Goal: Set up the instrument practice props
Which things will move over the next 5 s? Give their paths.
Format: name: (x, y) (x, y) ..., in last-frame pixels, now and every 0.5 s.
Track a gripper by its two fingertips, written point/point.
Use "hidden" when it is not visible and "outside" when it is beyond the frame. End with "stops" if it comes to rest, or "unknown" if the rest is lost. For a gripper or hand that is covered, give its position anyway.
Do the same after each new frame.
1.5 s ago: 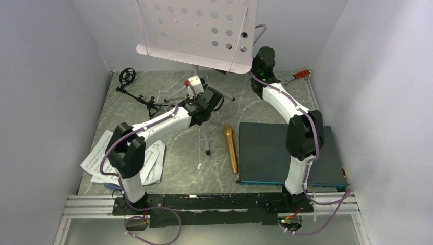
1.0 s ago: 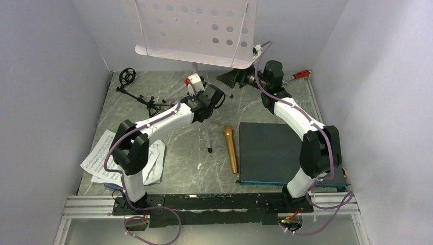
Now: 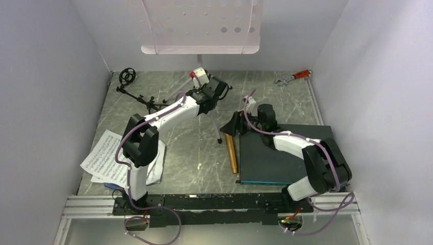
robot's left gripper: (206, 99)/(210, 98) (203, 106)/(218, 100) (203, 113)/(220, 110) (193, 108)/(209, 108) (169, 103)/(183, 101) (144, 81)/(150, 77) (139, 61)/(146, 62) (140, 67)/(148, 68) (140, 69)/(148, 71) (137, 70)/(147, 71) (141, 97)/(150, 90)
robot's right gripper: (220, 129)/(229, 126) (218, 129)/(227, 126) (219, 129)/(229, 126) (224, 125)/(234, 121) (241, 109)/(251, 105) (250, 72)/(261, 65) (252, 43)/(264, 41) (254, 35)/(266, 35) (255, 33)/(268, 34) (266, 54)/(284, 55) (257, 95)/(271, 95)

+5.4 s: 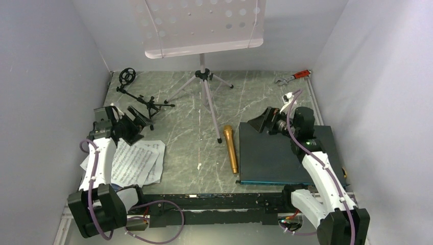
sheet music page: (121, 160) (121, 160) (121, 160) (120, 159) (134, 160) (159, 161) (166, 162) stops
sheet music page: (129, 162) (129, 162) (129, 162) (128, 162) (141, 162) (165, 161) (173, 162) stops
robot's left gripper: (144, 135)/(154, 122) (154, 157)/(170, 150) (154, 157)/(168, 155) (157, 157)/(161, 157) (166, 157)/(166, 157) (201, 155)/(201, 155) (201, 152)/(217, 150) (191, 149)/(204, 144) (166, 145)/(178, 139) (149, 146)/(164, 139) (150, 148)/(165, 141)
robot's right gripper: (248, 121)/(261, 122) (242, 134)/(254, 134) (239, 134)/(250, 133) (238, 134)/(250, 132) (238, 134)/(249, 132) (237, 133)/(249, 131) (235, 136)/(246, 133) (223, 144)/(234, 141) (206, 157)/(216, 153) (190, 164)/(200, 162) (191, 161)/(200, 161)

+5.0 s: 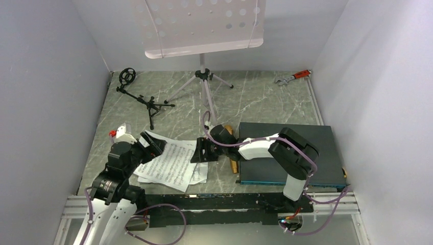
sheet music page: (168, 162) (166, 161) (163, 161) (163, 160) (169, 149) (184, 150) (200, 152) (210, 154) (202, 158) (199, 157) (199, 147)
robot's left gripper: (150, 148)/(165, 141) (152, 158)/(164, 148) (158, 164)/(168, 155) (162, 163)/(172, 154) (160, 149)/(173, 141) (160, 129)/(176, 131) (163, 127)/(178, 135) (175, 123)/(184, 139) (196, 121)/(196, 139) (207, 139)/(207, 142) (203, 132)/(203, 132)
robot's right gripper: (191, 161)/(200, 161) (189, 155)/(196, 155) (185, 149)/(189, 150) (186, 149)/(186, 149) (189, 137)/(189, 137) (203, 135)/(203, 135) (221, 129)/(221, 129) (221, 145)/(221, 145) (220, 146)/(220, 146) (216, 145)/(216, 145) (220, 137)/(225, 121)

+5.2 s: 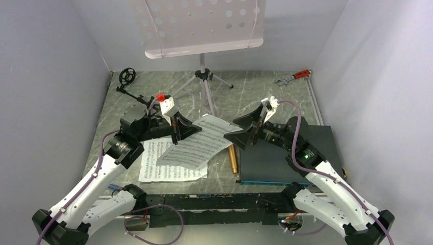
sheet music page: (199, 142) (206, 138) (212, 136) (214, 131) (211, 136) (209, 135) (210, 131) (210, 130) (203, 127) (198, 118) (200, 99)
robot's left gripper: (201, 128)/(201, 128) (195, 120)/(195, 120) (197, 118)/(197, 120) (193, 123)/(198, 137) (200, 131)/(202, 141) (202, 136)/(202, 138) (197, 131)/(199, 143) (202, 135)/(202, 135) (198, 134)/(198, 134) (194, 126)/(194, 126) (191, 109)/(191, 109)
robot's right gripper: (224, 134)/(233, 120) (224, 137)/(231, 125) (222, 133)/(222, 133) (223, 128)/(223, 127) (219, 132)/(219, 132) (217, 131)/(217, 131) (219, 129)/(219, 129) (219, 128)/(219, 127) (217, 131)/(221, 118) (221, 128)/(230, 113) (226, 103)/(240, 92)

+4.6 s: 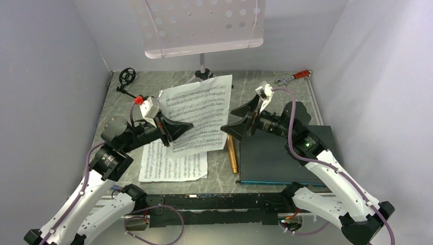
sheet music page: (197, 116) (201, 95) (205, 69) (204, 52) (202, 35) (203, 23) (207, 20) (208, 17) (208, 14) (210, 10) (219, 12)
robot's left gripper: (193, 124)/(193, 124) (192, 103)/(192, 103) (201, 75)/(201, 75) (201, 49)/(201, 49) (201, 29)/(201, 29) (202, 21)/(202, 21) (205, 18)/(205, 18) (204, 17)/(204, 17) (204, 13)/(204, 13) (204, 7)/(204, 7) (210, 5)/(210, 5)
robot's right gripper: (221, 126)/(231, 112) (231, 95)/(247, 85) (252, 57)/(271, 54) (264, 38)/(272, 38) (264, 22)/(268, 21) (260, 18)/(264, 18) (254, 16)/(259, 16) (252, 15)/(256, 15) (250, 12)/(250, 12) (249, 14)/(249, 14) (247, 19)/(247, 19)

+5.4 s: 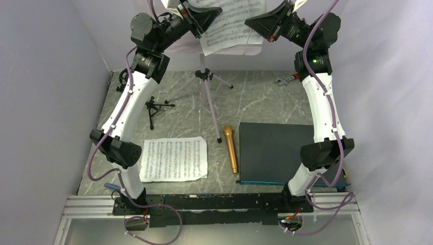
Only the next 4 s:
robot's left gripper: (219, 6)/(221, 8) (213, 13)/(220, 20) (205, 16)/(211, 21) (209, 15)/(209, 15) (207, 13)/(211, 17) (198, 13)/(210, 22) (192, 16)/(207, 29) (184, 35)/(202, 51) (171, 85)/(189, 94)
robot's right gripper: (245, 21)/(246, 20) (246, 21)/(246, 21) (246, 21)/(246, 21) (245, 21)/(245, 21) (245, 22)/(245, 21) (245, 22)/(245, 21) (242, 28)/(246, 24) (246, 35)/(255, 25) (252, 69)/(264, 58)

